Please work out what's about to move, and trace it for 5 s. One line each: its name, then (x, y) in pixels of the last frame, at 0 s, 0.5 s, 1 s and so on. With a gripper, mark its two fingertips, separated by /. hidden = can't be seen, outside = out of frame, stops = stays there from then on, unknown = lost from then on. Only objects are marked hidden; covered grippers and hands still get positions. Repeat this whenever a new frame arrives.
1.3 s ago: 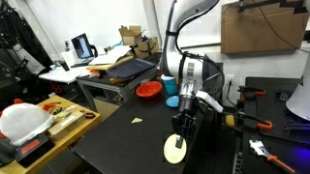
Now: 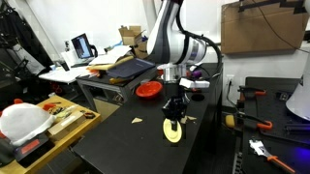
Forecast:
pale yellow plate: (172, 130) (165, 113) (160, 103) (156, 97) (152, 100) (153, 107) (154, 110) stops
gripper: (176, 129)/(175, 129) (167, 111)/(166, 112) (165, 102)/(164, 103) (158, 95)/(157, 97) (153, 101)/(153, 102) (155, 108)/(154, 109) (157, 108)/(154, 114) (159, 107)/(150, 120) (159, 103)/(147, 115) (161, 102)/(147, 112) (165, 98)/(150, 107)

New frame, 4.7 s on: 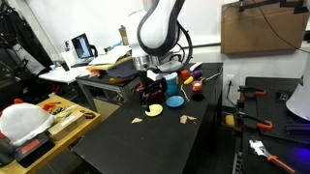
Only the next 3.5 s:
gripper: (162, 101)/(148, 110) (167, 92)/(152, 100) (172, 76)/(159, 83) (177, 65)/(164, 70) (178, 57)/(166, 62) (177, 48)/(166, 54) (173, 41)/(163, 46) (172, 36)/(162, 40)

